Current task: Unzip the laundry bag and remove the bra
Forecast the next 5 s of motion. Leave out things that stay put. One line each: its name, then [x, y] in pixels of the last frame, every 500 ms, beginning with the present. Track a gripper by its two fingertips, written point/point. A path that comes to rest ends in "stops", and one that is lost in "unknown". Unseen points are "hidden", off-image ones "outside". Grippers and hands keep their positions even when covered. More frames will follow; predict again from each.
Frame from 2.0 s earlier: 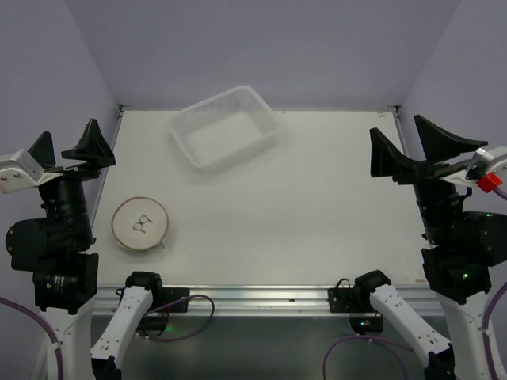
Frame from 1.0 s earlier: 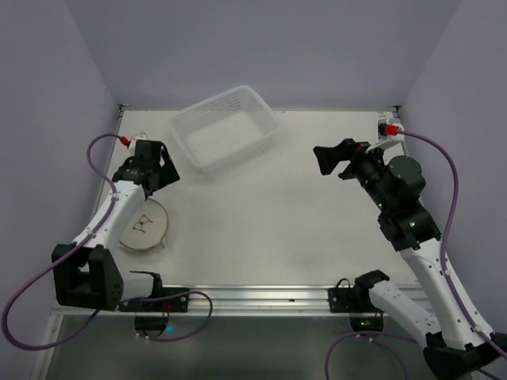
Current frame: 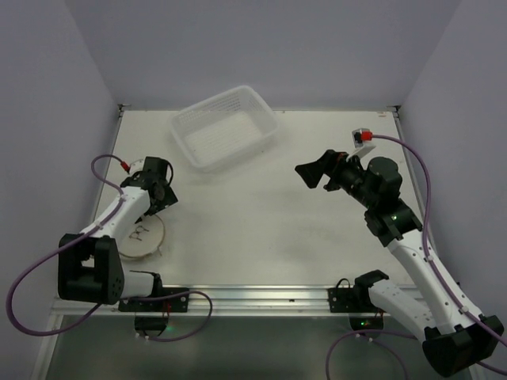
round white mesh laundry bag: [139, 236] [148, 239] [190, 224] [273, 201] [275, 198] [275, 198] [276, 195] [274, 187] [273, 182] stops
robot's left gripper: [141, 218]/[165, 205] [160, 221]/[160, 221] [210, 203]/[210, 203] [278, 198]/[285, 201] [245, 163]/[266, 172] [264, 179]/[272, 186] [270, 189]/[270, 189] [265, 180]/[265, 180] stops
robot's right gripper: [298, 167]/[318, 165] [297, 170]/[317, 168] [298, 170]/[318, 168] [305, 170]/[327, 169] [306, 173]/[329, 172] [303, 179]/[326, 176] [297, 186]/[319, 184] [277, 203]/[294, 203] [275, 205]/[284, 206] [275, 203]/[279, 203] [277, 202]/[279, 202]

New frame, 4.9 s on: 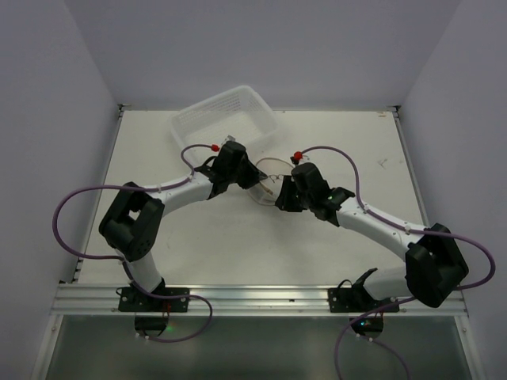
round white mesh laundry bag: [273, 182] [274, 183] [280, 182] [280, 184] [279, 184] [280, 181] [291, 181] [292, 186] [292, 188] [289, 182] [287, 184]
robot's left gripper: [266, 176]/[266, 176] [265, 177]/[265, 177] [266, 174]/[266, 174] [249, 166]/[269, 158] [257, 201]/[269, 195] [262, 188]/[262, 188] [268, 162]/[277, 160] [250, 182]/[268, 175] [273, 189]/[273, 189] [265, 183]/[265, 183] [262, 165]/[277, 161]
robot's right gripper: [276, 203]/[280, 203] [286, 203]/[286, 203] [299, 202]/[299, 202] [277, 209]/[277, 209] [270, 208]/[270, 208] [302, 202]/[302, 202] [281, 203]/[281, 203] [272, 201]/[272, 201] [273, 200]/[273, 200] [306, 200]/[306, 200] [274, 204]/[274, 204]

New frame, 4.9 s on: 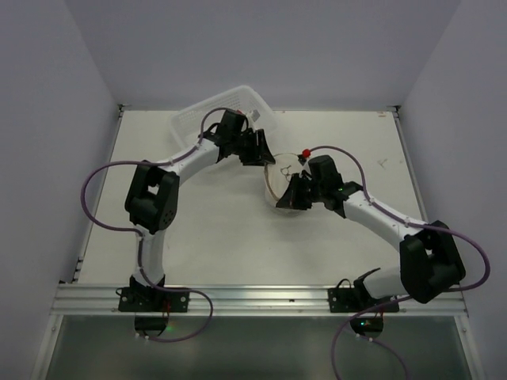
round white mesh laundry bag: [288, 183] [286, 190] [286, 190] [285, 188] [283, 187] [282, 188] [282, 188] [274, 193] [268, 196] stops
robot's left gripper: [265, 163]/[275, 161] [247, 182]/[265, 174] [263, 190]/[266, 189] [260, 186]/[260, 186] [261, 161]/[275, 157] [252, 193]/[267, 186] [266, 189]/[266, 189] [266, 197]/[266, 197] [233, 187]/[248, 181] [225, 201]/[238, 196] [223, 202]/[237, 197]
robot's right gripper: [278, 204]/[278, 204] [267, 195]/[267, 195] [267, 196]/[267, 196] [297, 195]/[297, 195] [287, 199]/[287, 199] [273, 199]/[273, 199] [275, 202]/[275, 202] [293, 202]/[293, 203] [286, 168]/[305, 170] [267, 187]/[286, 186] [274, 201]/[292, 200]

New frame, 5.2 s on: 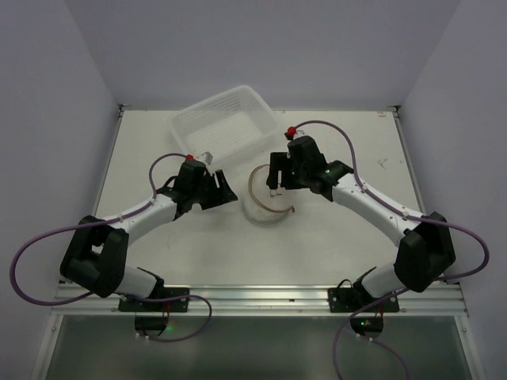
round white mesh laundry bag: [269, 196] [269, 196] [269, 196] [269, 196] [269, 196] [269, 195] [277, 196] [287, 199] [287, 199] [283, 200] [277, 203]
robot's left gripper: [223, 202]/[236, 198] [222, 202]/[236, 198] [222, 202]/[236, 198] [222, 202]/[236, 198] [222, 202]/[236, 198] [222, 202]/[236, 198] [221, 199]/[236, 195] [220, 173]/[237, 171] [276, 164]/[293, 168] [276, 185]/[290, 191] [263, 187]/[275, 191]
robot's right gripper: [268, 182]/[288, 181] [254, 178]/[261, 176] [250, 186]/[255, 185] [252, 193]/[255, 192] [251, 195]/[252, 195] [257, 191]/[257, 191] [310, 195]/[311, 195] [333, 212]/[353, 227] [317, 199]/[337, 212] [316, 204]/[336, 217] [304, 203]/[322, 213]

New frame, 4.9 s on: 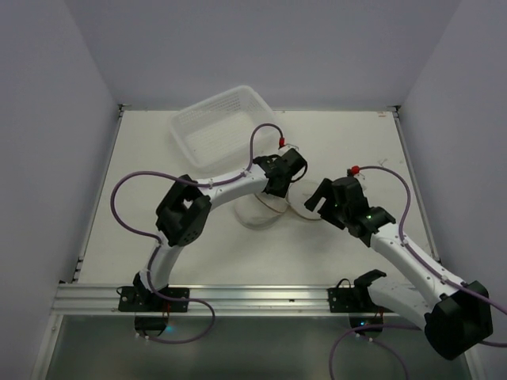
round white mesh laundry bag: [277, 203] [276, 203] [275, 204] [275, 205] [275, 206] [274, 200] [275, 190] [281, 190] [286, 193] [290, 201] [288, 199]
white bra: [265, 204] [264, 205] [263, 206] [262, 207] [263, 208] [263, 198] [266, 178] [271, 178] [273, 179] [274, 176] [276, 170]
robot's left gripper: [265, 186]/[278, 191] [260, 181]/[274, 184] [258, 187]/[269, 190] [258, 193]/[271, 196] [261, 197]/[263, 197] [262, 188]/[262, 188] [268, 152]/[268, 152] [272, 168]/[272, 168] [278, 160]/[278, 160] [279, 159]/[279, 159] [282, 147]/[282, 147]
robot's right gripper: [306, 203]/[325, 214] [297, 202]/[315, 211] [293, 202]/[311, 210] [284, 204]/[301, 210] [284, 207]/[301, 214] [282, 204]/[301, 212] [283, 201]/[302, 210] [286, 189]/[306, 196] [278, 189]/[297, 193] [268, 201]/[287, 203] [301, 184]/[321, 189]

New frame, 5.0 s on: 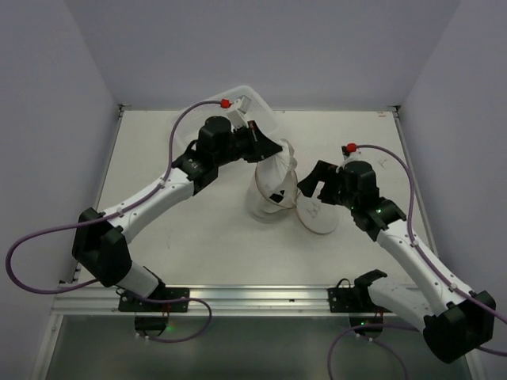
white bra: [276, 170] [277, 154] [258, 106] [209, 89] [225, 107] [227, 126] stops
robot's left gripper: [281, 148]/[281, 148] [282, 127]/[282, 127] [224, 56]/[224, 56] [202, 64]/[202, 64] [210, 81]/[210, 81] [199, 123]/[214, 108] [224, 113]/[247, 108] [280, 171]/[299, 178] [265, 186]/[281, 192] [262, 198]/[276, 203] [270, 200]/[270, 200]
robot's right gripper: [299, 184]/[320, 189] [312, 179]/[333, 184] [312, 180]/[333, 184] [303, 185]/[324, 188] [300, 186]/[321, 189] [297, 187]/[318, 191] [301, 184]/[322, 190] [302, 184]/[321, 193] [301, 187]/[319, 195] [299, 190]/[317, 198] [293, 195]/[309, 202]

